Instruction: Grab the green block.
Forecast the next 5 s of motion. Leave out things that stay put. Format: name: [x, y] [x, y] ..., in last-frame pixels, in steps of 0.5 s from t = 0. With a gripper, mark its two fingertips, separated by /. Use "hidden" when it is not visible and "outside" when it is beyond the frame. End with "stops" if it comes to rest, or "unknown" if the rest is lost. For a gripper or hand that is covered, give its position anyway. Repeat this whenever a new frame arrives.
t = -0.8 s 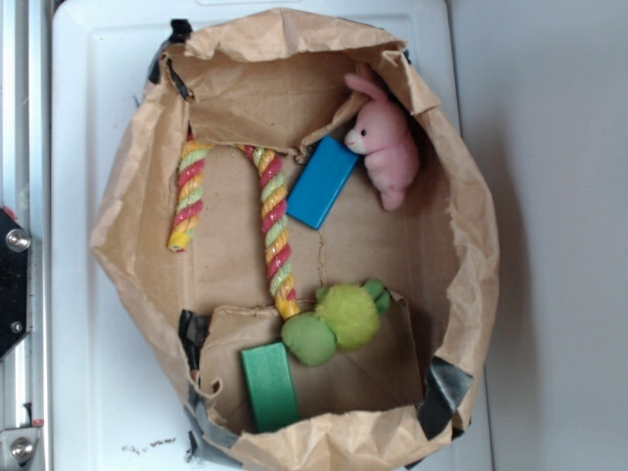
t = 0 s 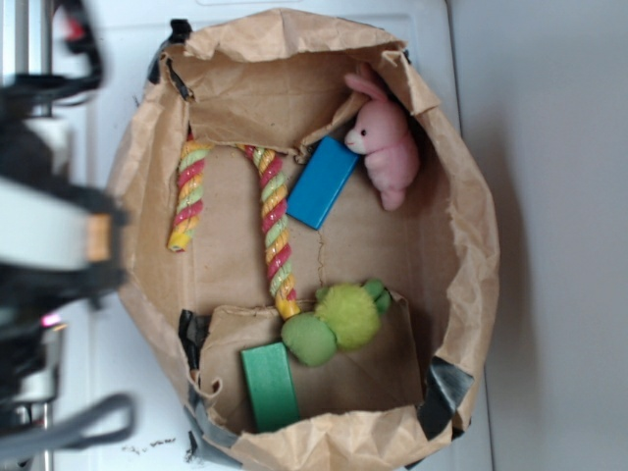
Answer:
black robot gripper: outside [283, 283]/[304, 177] [272, 287]/[290, 177] [260, 302]/[275, 188] [253, 317]/[270, 201] [251, 323]/[269, 208] [252, 326]/[270, 212] [256, 338]/[272, 227] [256, 392]/[272, 285] [250, 416]/[269, 310] [243, 414]/[264, 308]

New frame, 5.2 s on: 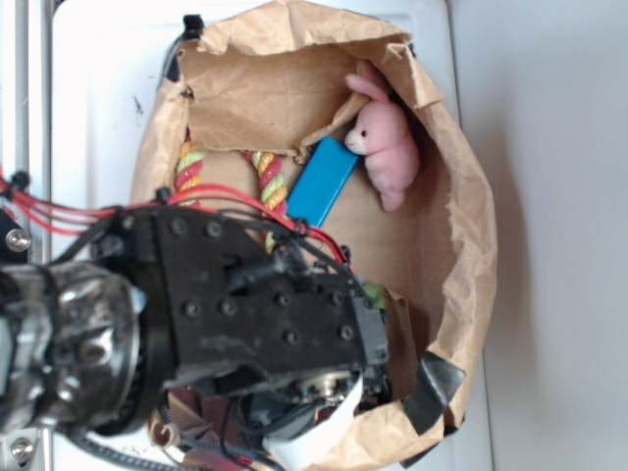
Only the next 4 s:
green plush toy: [335, 322] [334, 323] [324, 313] [316, 297] [313, 287] [306, 275] [319, 268] [338, 261] [349, 257]
black robot gripper: [240, 414]/[262, 308] [240, 412]/[262, 306] [241, 407]/[261, 308] [249, 395]/[265, 315] [257, 376]/[267, 322] [247, 364]/[259, 312] [241, 346]/[252, 295] [236, 327]/[245, 277] [228, 309]/[228, 257]

